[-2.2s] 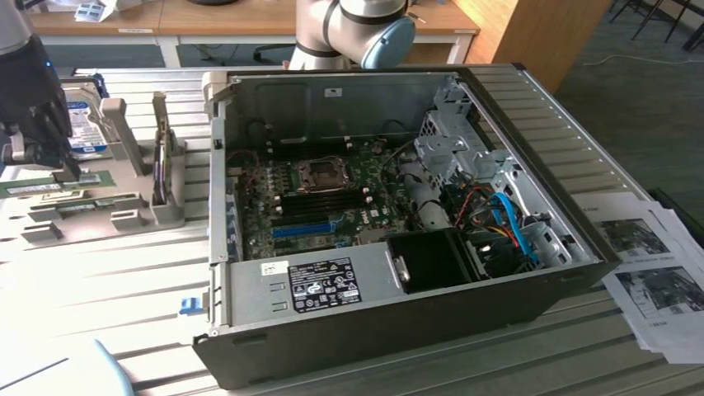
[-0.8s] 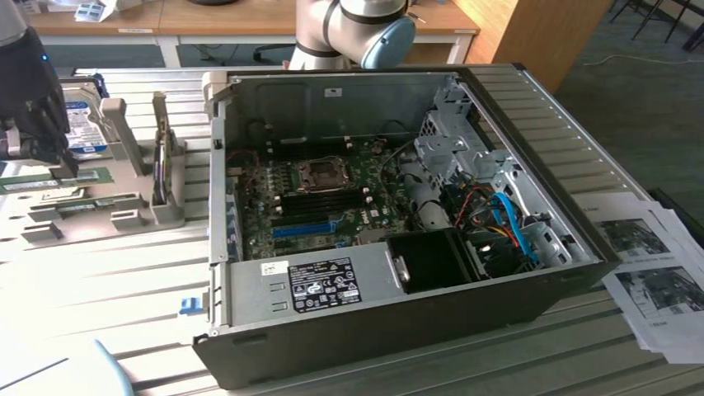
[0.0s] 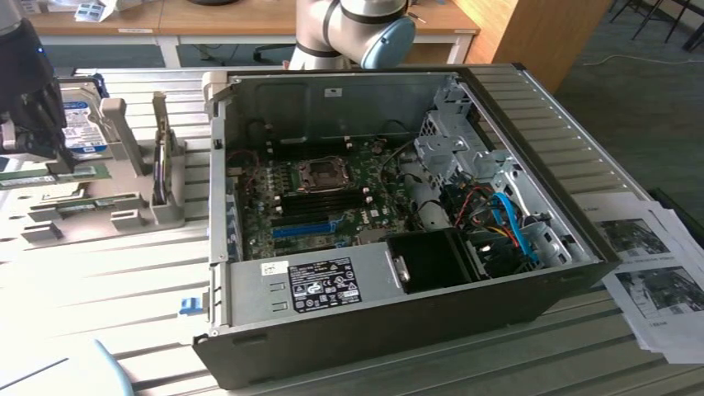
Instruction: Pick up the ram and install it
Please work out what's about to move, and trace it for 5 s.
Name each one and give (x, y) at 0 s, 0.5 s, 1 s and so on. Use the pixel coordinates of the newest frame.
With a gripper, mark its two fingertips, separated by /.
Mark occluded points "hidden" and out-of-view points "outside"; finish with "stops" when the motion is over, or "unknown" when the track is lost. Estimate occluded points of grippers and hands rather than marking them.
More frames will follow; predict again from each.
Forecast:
green RAM stick: (47, 176) (45, 173) (43, 170) (41, 167) (38, 164) (36, 161) (34, 158) (31, 154) (29, 150) (26, 146) (24, 141)
robot gripper: (63, 174)/(64, 169) (61, 171)/(62, 166) (59, 168)/(60, 164) (57, 165)/(58, 161) (55, 162)/(56, 158) (52, 159)/(54, 154) (50, 155)/(51, 151) (47, 152)/(48, 147) (45, 148)/(46, 144) (42, 144)/(43, 139) (39, 139)/(40, 134)

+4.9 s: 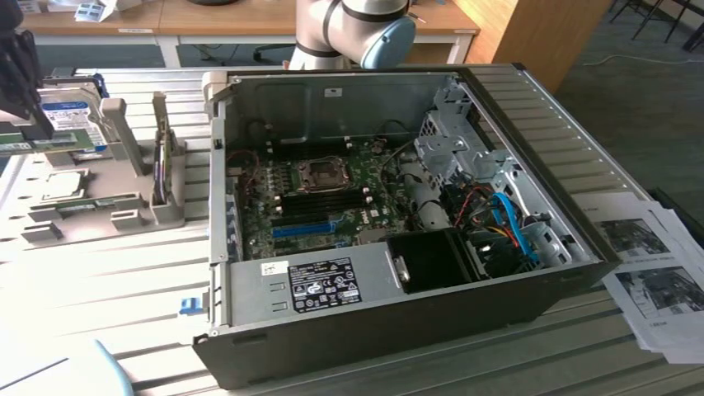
green RAM stick: (24, 142) (21, 138) (18, 134) (15, 130) (12, 126) (9, 122) (6, 118) (3, 115) stops
robot gripper: (40, 140)/(41, 135) (37, 135)/(38, 131) (34, 131)/(35, 126) (31, 126)/(32, 122) (28, 122)/(29, 118) (25, 118)/(26, 113) (22, 113)/(23, 109) (19, 110)/(20, 106) stops

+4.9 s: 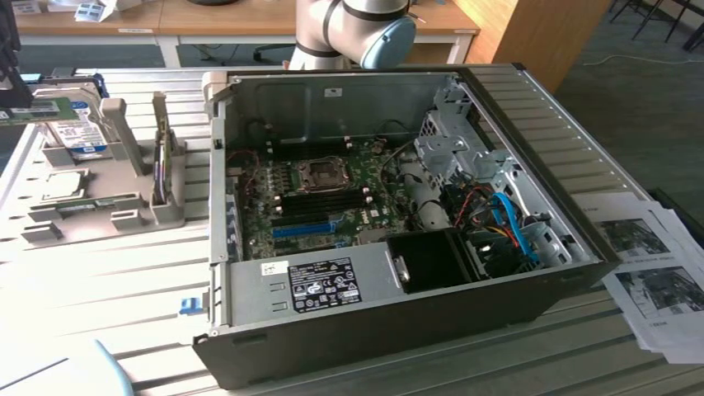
green RAM stick: (1, 113) (2, 113) (6, 112) (13, 111) (21, 111) (28, 110) (35, 110) (43, 110) (51, 110) (58, 109) (66, 109)
robot gripper: (18, 109)/(19, 105) (18, 108)/(19, 104) (24, 108)/(25, 103) (32, 108)/(33, 103) (40, 107)/(41, 103) (47, 107)/(48, 103) (55, 107)/(56, 102) (63, 107)/(64, 102) (71, 106)/(72, 102) (79, 106)/(80, 102) (87, 106)/(88, 101)

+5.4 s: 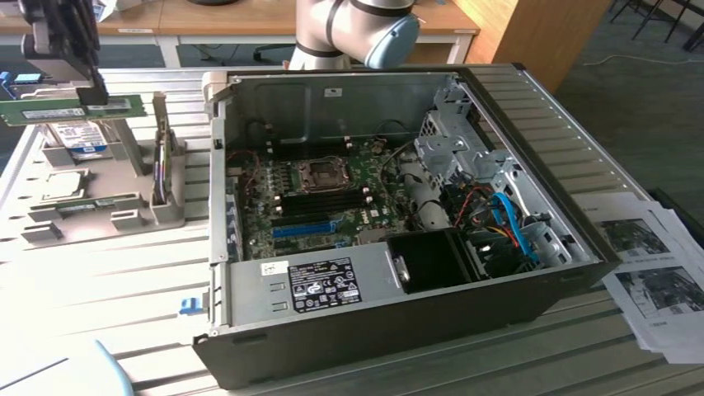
green RAM stick: (73, 109) (78, 109) (84, 108) (89, 108) (95, 108) (103, 108) (111, 107) (119, 107) (127, 107) (135, 107) (144, 107)
robot gripper: (93, 106)/(95, 101) (100, 105)/(101, 101) (106, 105)/(107, 101) (112, 105)/(114, 100) (119, 105)/(120, 100) (127, 104)/(128, 100) (134, 104)/(135, 100) (142, 104)/(143, 99) (150, 103)/(151, 99) (158, 103)/(160, 98) (167, 102)/(168, 98)

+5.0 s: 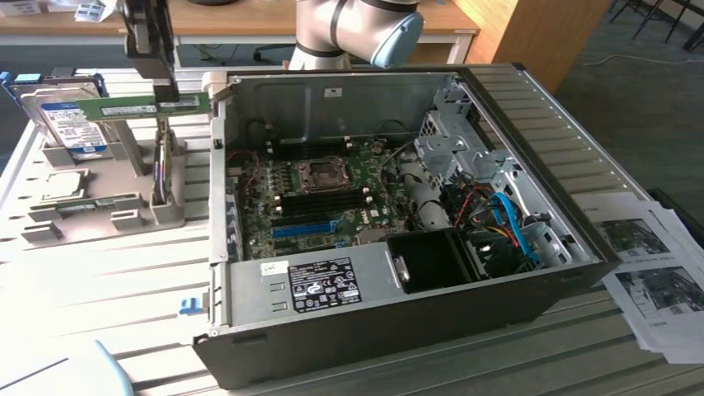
green RAM stick: (144, 107) (152, 106) (159, 106) (167, 106) (173, 106) (179, 105) (185, 105) (189, 105) (194, 105) (199, 105) (205, 105)
robot gripper: (167, 102)/(168, 98) (175, 102)/(176, 98) (183, 102)/(184, 98) (189, 101)/(190, 97) (195, 101)/(196, 97) (201, 101)/(202, 97) (206, 100)/(207, 96) (210, 100)/(211, 96) (216, 100)/(217, 96) (221, 100)/(222, 96) (226, 100)/(227, 96)

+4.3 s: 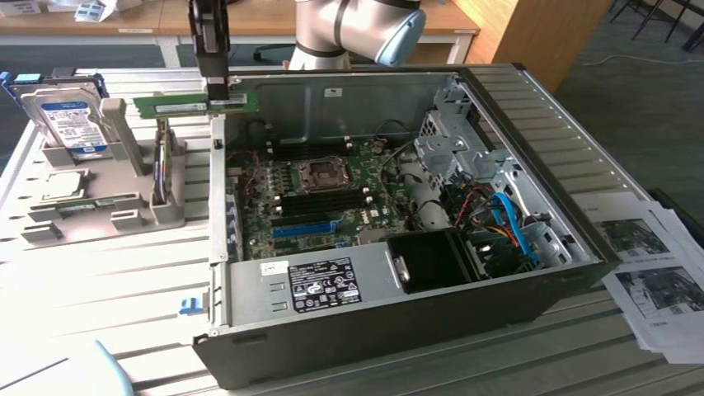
green RAM stick: (197, 105) (202, 105) (208, 104) (213, 104) (219, 104) (224, 103) (229, 103) (234, 103) (239, 103) (243, 103) (245, 102)
robot gripper: (219, 100)/(220, 96) (224, 100)/(225, 96) (229, 100)/(230, 96) (235, 100)/(235, 95) (241, 99)/(241, 95) (246, 99)/(246, 95) (251, 99)/(251, 95) (256, 99)/(256, 95) (261, 99)/(261, 95) (265, 98)/(265, 94) (267, 98)/(267, 93)

